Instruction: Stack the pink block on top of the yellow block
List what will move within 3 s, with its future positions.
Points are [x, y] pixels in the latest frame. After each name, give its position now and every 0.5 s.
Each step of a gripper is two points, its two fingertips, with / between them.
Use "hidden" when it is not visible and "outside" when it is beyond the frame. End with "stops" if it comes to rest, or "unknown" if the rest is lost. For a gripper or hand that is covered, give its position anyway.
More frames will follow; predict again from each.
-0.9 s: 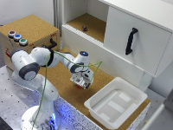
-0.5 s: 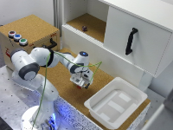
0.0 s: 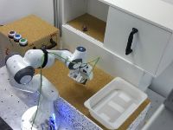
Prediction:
pink block: [78, 80] [76, 75] [80, 74] [82, 75] stops
gripper: [83, 79]/[80, 77] [82, 74]/[79, 72] [84, 72]/[81, 71] [86, 73]/[83, 71] [89, 73]/[82, 69] [89, 70]/[82, 65] [95, 75]/[88, 70]

